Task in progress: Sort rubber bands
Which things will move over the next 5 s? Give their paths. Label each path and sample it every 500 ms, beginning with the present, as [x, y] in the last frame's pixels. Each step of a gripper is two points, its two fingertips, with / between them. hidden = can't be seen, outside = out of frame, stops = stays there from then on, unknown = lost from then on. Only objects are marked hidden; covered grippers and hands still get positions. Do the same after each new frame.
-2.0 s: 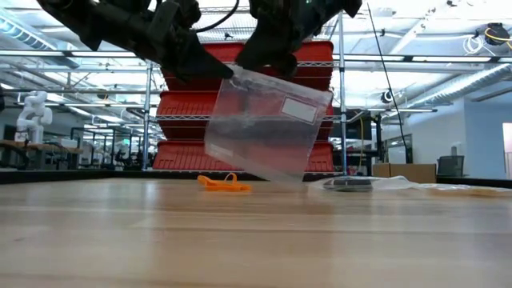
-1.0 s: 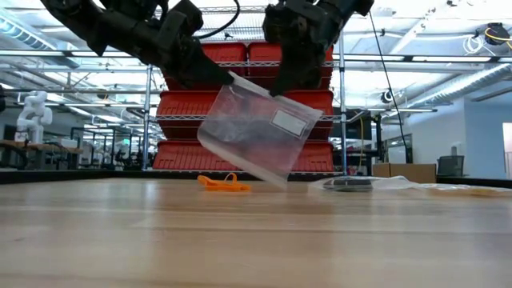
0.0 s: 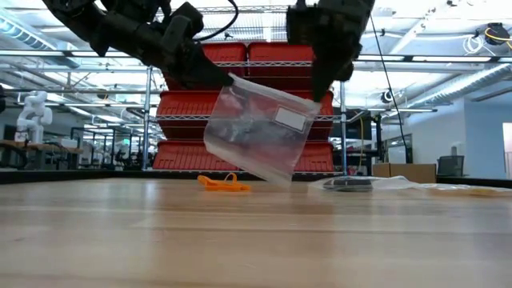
clear zip bag with white label: [262, 130] [259, 129] [257, 128] [252, 129] [244, 130] [245, 130] [243, 130] [239, 130] [239, 129] [240, 126] [247, 118]
robot's left gripper: [231, 82]/[231, 82] [231, 82]/[231, 82] [232, 82]/[232, 82] [231, 82]/[231, 82] [231, 82]/[231, 82] [231, 82]/[231, 82] [231, 83]/[231, 83] [228, 87]/[228, 87] [232, 79]/[232, 79] [232, 76]/[232, 76] [235, 72]/[235, 72]
robot's right gripper: [315, 100]/[315, 104] [268, 70]/[269, 72] [266, 88]/[266, 88] [266, 89]/[266, 89] [264, 100]/[264, 100] [261, 102]/[261, 102] [266, 120]/[266, 120] [247, 123]/[247, 123] [244, 108]/[246, 111] [236, 105]/[236, 105] [232, 98]/[237, 105]

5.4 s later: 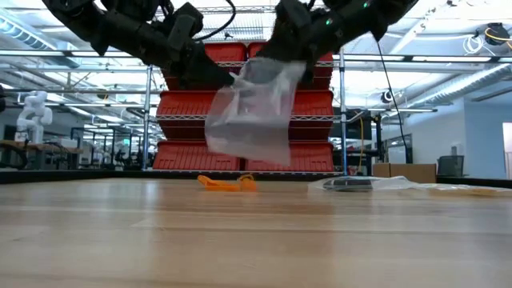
clear zip bag with white label: [253, 112] [240, 128] [222, 111] [218, 117] [221, 120] [224, 123] [228, 119] [230, 115] [227, 114] [220, 114] [233, 119]
orange rubber band: [241, 184] [242, 184] [242, 183] [242, 174] [245, 131] [247, 87] [248, 72] [245, 71] [243, 77] [242, 90] [250, 87]
robot's left gripper: [232, 82]/[232, 82] [224, 82]/[224, 82] [204, 68]/[204, 68] [202, 71]/[202, 71] [201, 73]/[201, 73] [203, 75]/[203, 75] [209, 70]/[209, 70] [212, 64]/[212, 64] [212, 63]/[212, 63] [212, 63]/[212, 63] [213, 68]/[213, 68]
robot's right gripper: [247, 69]/[253, 82] [274, 65]/[279, 78] [252, 147]/[261, 149] [249, 189]/[257, 186] [248, 157]/[248, 157] [257, 59]/[257, 59] [258, 67]/[258, 67] [257, 75]/[257, 75] [249, 81]/[249, 81] [246, 101]/[247, 102] [250, 70]/[252, 74]

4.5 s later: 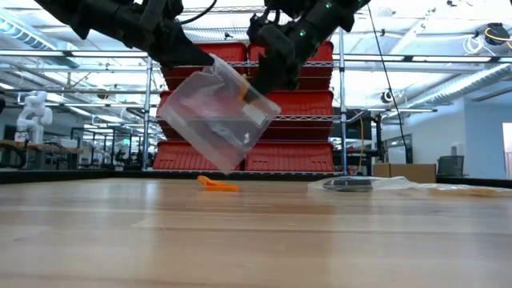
clear zip bag with white label: [220, 114] [233, 119] [238, 119] [242, 114] [241, 115] [240, 116] [230, 119] [222, 121] [220, 123] stops
orange rubber band: [242, 90] [250, 87] [255, 92] [255, 90] [253, 95] [251, 99] [240, 105] [232, 108] [229, 110] stops
orange rubber band: [218, 184] [218, 184] [218, 184] [218, 184] [218, 184] [218, 184] [218, 184] [218, 184] [220, 185] [225, 174] [242, 111]
robot's left gripper: [212, 63]/[212, 63] [213, 68]/[213, 68] [219, 69]/[219, 69] [221, 64]/[221, 64] [222, 63]/[222, 63] [220, 65]/[220, 65] [216, 75]/[216, 75] [207, 73]/[207, 73] [206, 77]/[206, 77] stops
robot's right gripper: [246, 101]/[247, 102] [250, 70]/[252, 74] [262, 70]/[264, 74] [256, 69]/[256, 69] [244, 78]/[244, 78] [245, 83]/[245, 83] [255, 55]/[257, 62] [234, 135]/[239, 139] [238, 186]/[242, 186] [242, 171]/[243, 171] [251, 87]/[251, 87]

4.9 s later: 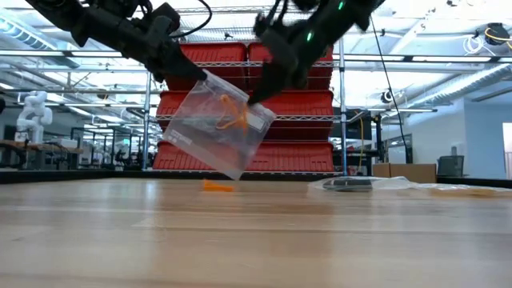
clear zip bag with white label: [218, 125] [222, 123] [222, 123] [222, 122] [229, 112] [230, 106] [226, 111] [222, 115] stops
orange rubber band: [228, 112] [230, 110] [230, 110] [230, 110] [238, 99] [238, 98] [236, 113] [234, 127] [233, 133] stops
orange rubber band: [242, 121] [242, 71] [241, 58] [242, 70] [244, 64] [244, 64] [242, 89] [239, 114] [239, 124] stops
robot's left gripper: [205, 78]/[205, 78] [206, 76]/[206, 76] [205, 76]/[205, 76] [206, 74]/[206, 74] [209, 62]/[209, 62] [210, 55]/[210, 55] [210, 50]/[210, 50] [205, 73]/[205, 73] stops
robot's right gripper: [249, 107]/[249, 107] [254, 58]/[254, 58] [253, 50]/[253, 50] [256, 58]/[256, 58] [256, 63]/[256, 63] [245, 73]/[245, 73] [252, 79]/[253, 81] [263, 38]/[265, 45] [233, 105]/[238, 111] [209, 182]/[226, 182] [218, 187]/[219, 187]

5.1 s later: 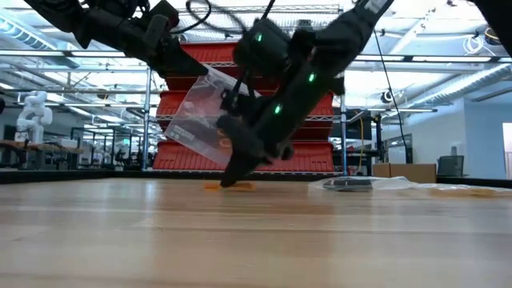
clear zip bag with white label: [222, 118] [224, 119] [219, 119] [221, 119] [216, 118] [197, 125] [194, 158] [204, 176] [214, 184] [223, 183] [254, 154]
orange rubber band: [233, 134] [236, 134] [228, 139] [226, 141] [219, 138] [203, 148] [199, 173] [205, 182] [207, 184] [200, 185] [225, 166]
orange rubber band: [238, 126] [242, 126] [233, 132] [231, 134] [223, 130] [206, 143] [203, 172] [209, 181] [211, 184] [204, 185] [226, 164]
orange rubber band: [230, 186] [230, 57] [244, 79] [235, 127] [226, 125] [204, 135] [200, 168] [205, 180] [211, 184] [215, 186] [245, 160]
clear zip bag of black bands: [360, 184] [360, 184] [360, 184] [360, 184] [360, 184] [360, 184] [360, 184] [360, 184] [356, 184] [348, 183] [344, 183]
robot's left gripper: [206, 73]/[206, 73] [207, 71]/[207, 71] [207, 68]/[207, 68] [207, 69]/[207, 69] [207, 71]/[207, 71] [186, 86]/[186, 86] [191, 126]/[191, 126] [231, 123]/[231, 117] [232, 107]/[225, 92] [232, 89]/[223, 72] [235, 74]/[225, 57]
robot's right gripper: [223, 184]/[223, 184] [231, 55]/[231, 55] [241, 78]/[241, 78] [231, 80]/[231, 80] [228, 77]/[233, 81] [251, 75]/[252, 75] [272, 121]/[272, 121] [267, 113]/[272, 119] [248, 166]/[267, 181] [245, 181]/[249, 182] [268, 124]/[268, 124]

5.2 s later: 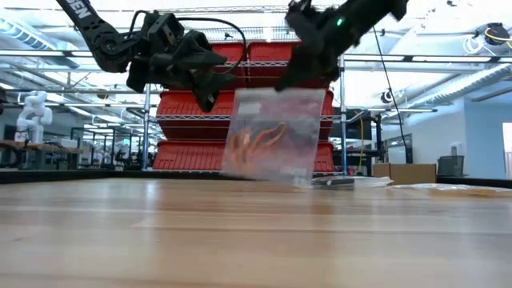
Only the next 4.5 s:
clear zip bag with white label: [273, 134] [279, 113] [286, 99] [283, 96] [281, 94] [278, 96] [277, 103] [276, 106] [274, 110] [272, 114]
orange rubber band: [243, 154] [247, 130] [254, 116] [250, 112] [247, 109] [246, 110] [242, 118] [242, 121] [240, 123] [238, 123]
orange rubber band: [243, 150] [250, 125] [256, 110] [254, 107] [251, 103] [250, 106] [247, 114] [248, 116] stops
orange rubber band: [265, 142] [273, 134] [279, 120] [277, 117] [274, 114] [274, 117] [271, 127] [271, 130] [268, 132] [263, 133]
robot's left gripper: [234, 77]/[225, 60] [244, 67]/[236, 51] [246, 76]/[240, 61] [251, 63]/[246, 49] [250, 51]/[250, 50] [250, 53]/[250, 53] [248, 60]/[248, 59] stops
robot's right gripper: [276, 92]/[276, 92] [286, 65]/[286, 65] [292, 49]/[292, 49] [291, 48]/[291, 48] [288, 44]/[288, 44] [286, 42]/[288, 47] [289, 21]/[294, 34] [265, 46]/[270, 57] [245, 51]/[248, 58] [254, 59]/[254, 59]

